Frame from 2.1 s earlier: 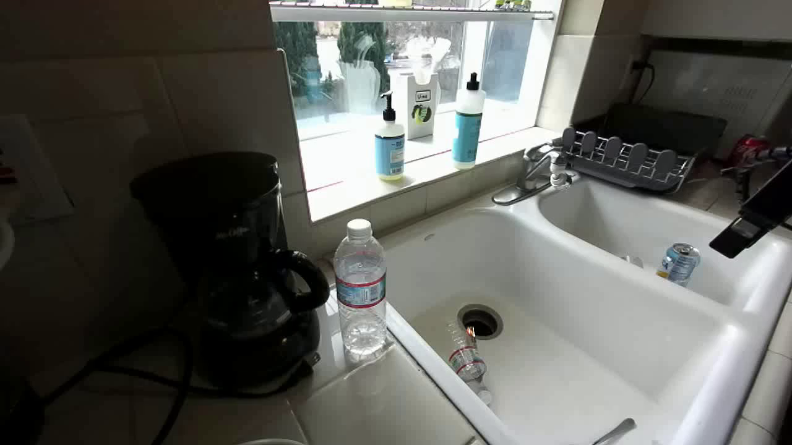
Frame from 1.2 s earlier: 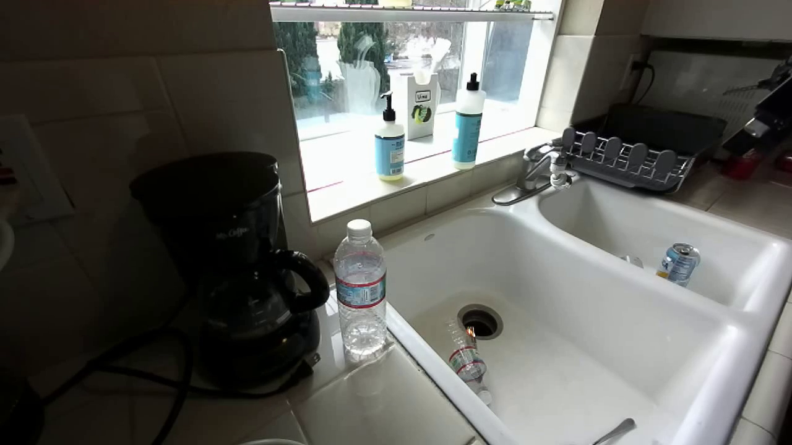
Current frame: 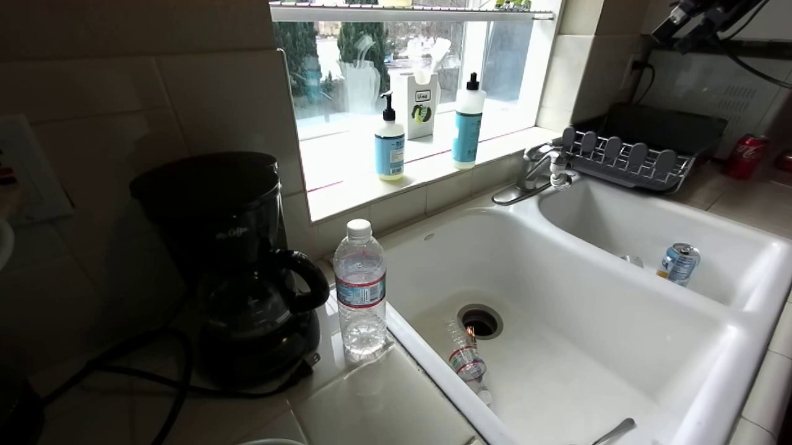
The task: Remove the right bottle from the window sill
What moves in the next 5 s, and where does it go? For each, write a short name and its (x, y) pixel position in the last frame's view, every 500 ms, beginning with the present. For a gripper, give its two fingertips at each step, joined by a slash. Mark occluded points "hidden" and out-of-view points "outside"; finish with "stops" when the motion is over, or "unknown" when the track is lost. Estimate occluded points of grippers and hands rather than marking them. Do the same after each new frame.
black two-finger robot gripper: (655, 38)/(681, 51) (619, 50)/(641, 59) (547, 61)/(570, 58) (517, 75)/(541, 70) (488, 89)/(512, 82) (471, 93)/(497, 85) (455, 97)/(482, 88) (448, 99)/(476, 89) (447, 100)/(476, 90) (448, 104)/(478, 93) (450, 107)/(477, 96)

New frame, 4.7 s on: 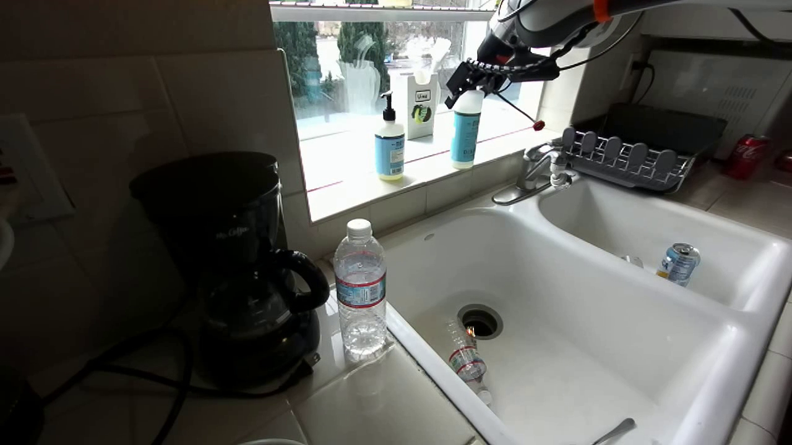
tall white soap bottle with teal label: (467, 124) (467, 124) (465, 119) (473, 106) (477, 121) (476, 150) (475, 177) (474, 205) (482, 245) (478, 265) (468, 269)
black two-finger robot gripper: (448, 105)/(478, 94) (452, 108)/(477, 98) (450, 103)/(475, 94) (457, 89)/(482, 82) (459, 102)/(485, 93) (456, 130)/(484, 119) (454, 159)/(484, 144) (453, 188)/(484, 170) (462, 233)/(494, 209) (461, 261)/(491, 233) (453, 266)/(480, 238)

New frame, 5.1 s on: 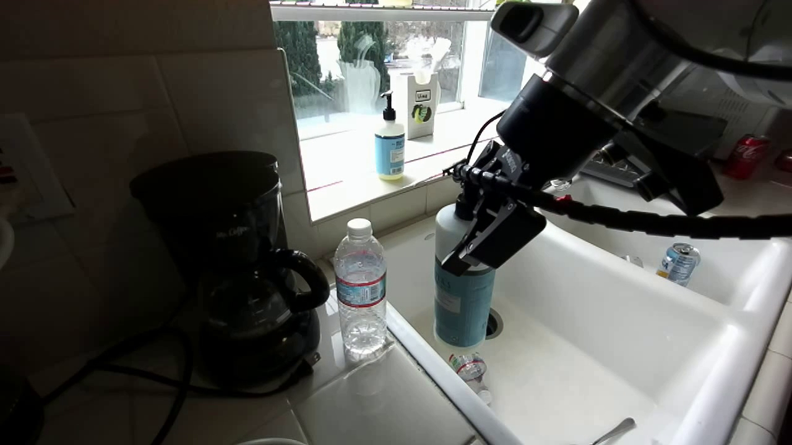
tall white soap bottle with teal label: (465, 269) (465, 269) (458, 289) (421, 318) (406, 367) (414, 380) (416, 380) stops
black two-finger robot gripper: (450, 267)/(478, 239) (450, 267)/(478, 239) (442, 287)/(468, 256) (407, 326)/(433, 288) (392, 391)/(415, 337) (400, 402)/(420, 348) (406, 409)/(406, 309) (407, 399)/(402, 289) (444, 337)/(444, 232) (534, 300)/(543, 195) (611, 270)/(628, 179)

